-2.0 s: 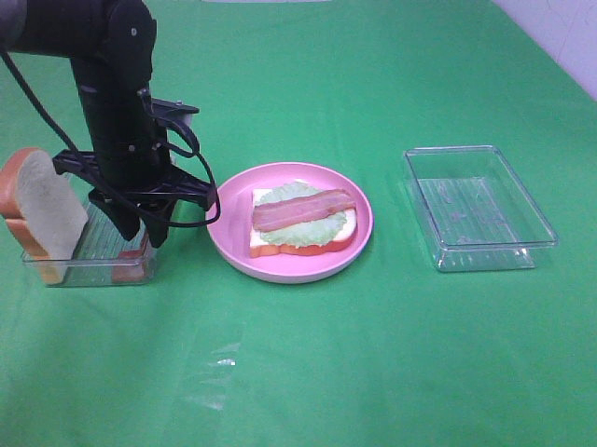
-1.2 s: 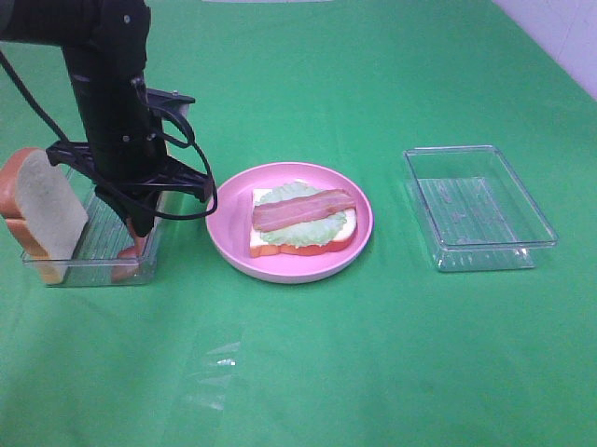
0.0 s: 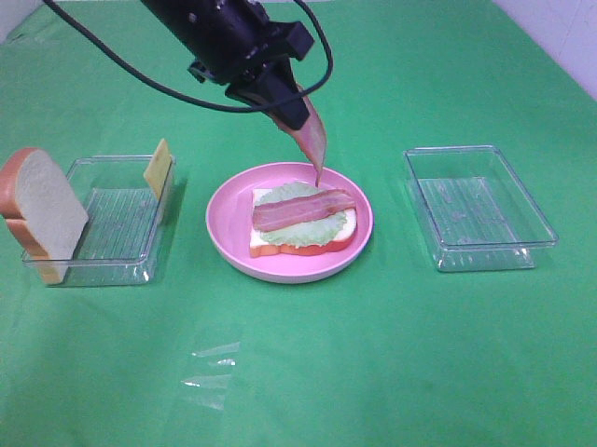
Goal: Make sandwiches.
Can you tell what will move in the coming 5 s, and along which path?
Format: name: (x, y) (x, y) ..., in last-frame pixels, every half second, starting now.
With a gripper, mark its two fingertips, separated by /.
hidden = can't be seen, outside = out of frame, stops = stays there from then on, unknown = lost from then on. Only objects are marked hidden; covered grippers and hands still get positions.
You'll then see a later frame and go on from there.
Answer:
bacon strip: (306, 133) (361, 193) (322, 220) (314, 214) (309, 215) (303, 213) stops
black robot gripper: (293, 127)/(300, 124) (347, 188)/(354, 183) (292, 206)/(298, 204) (283, 196)/(290, 195) (271, 183)/(294, 188) (217, 138)/(293, 158) (124, 115)/(208, 126) (92, 135)/(171, 141) (112, 155)/(173, 160) (133, 174)/(175, 178) (144, 173)/(170, 175)

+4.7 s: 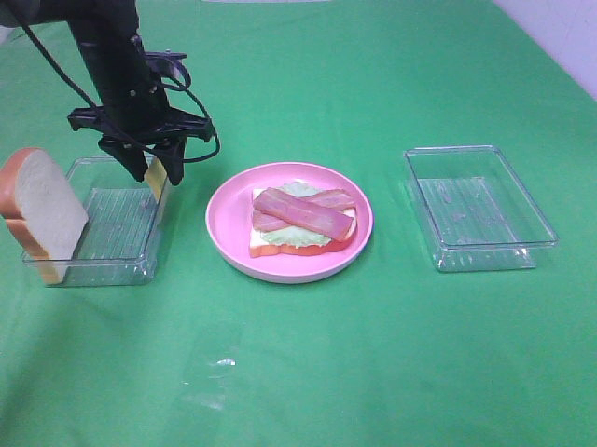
yellow cheese slice: (159, 179) (158, 168) (158, 156) (191, 110) (282, 118) (344, 168) (341, 194) (314, 212) (302, 213) stops
black robot gripper: (140, 181)/(175, 184) (146, 169)/(167, 170) (153, 156)/(160, 156) (186, 107)/(192, 105) (276, 115)/(283, 110) (341, 169)/(348, 163) (334, 193)/(340, 187) (291, 211)/(298, 207) (282, 210)/(288, 206) (230, 143)/(278, 147) (172, 88)/(254, 98)

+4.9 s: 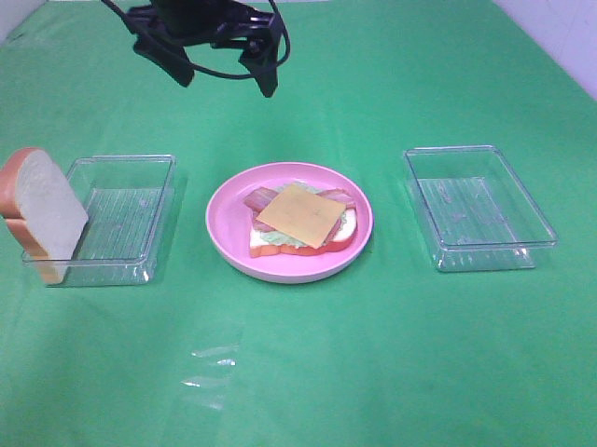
white bread slice: (43, 213) (43, 213) (43, 213) (43, 213) (43, 213) (43, 213) (43, 214) (49, 202) (78, 158) (172, 128) (291, 141)
black robot gripper: (186, 86)/(269, 96) (86, 105)/(157, 113) (0, 125)/(60, 133) (0, 159)/(59, 165) (0, 192)/(58, 197) (0, 207)/(58, 210) (10, 206)/(50, 208) (24, 195)/(52, 196) (54, 157)/(79, 151) (150, 135)/(170, 122) (269, 153)/(287, 135)

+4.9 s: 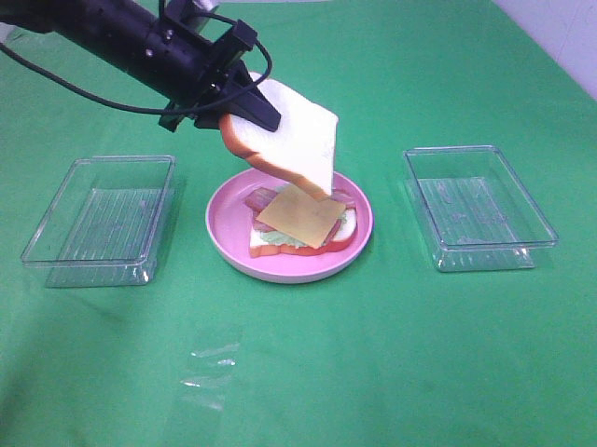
white bread slice: (282, 134) (315, 161) (318, 183) (308, 193) (302, 200) (300, 205) stops
black robot gripper: (259, 146)/(277, 129) (294, 173)/(311, 153) (299, 193)/(315, 174) (284, 202)/(316, 176) (247, 189)/(313, 158) (168, 144)/(245, 132) (32, 73)/(118, 78) outside outside outside outside

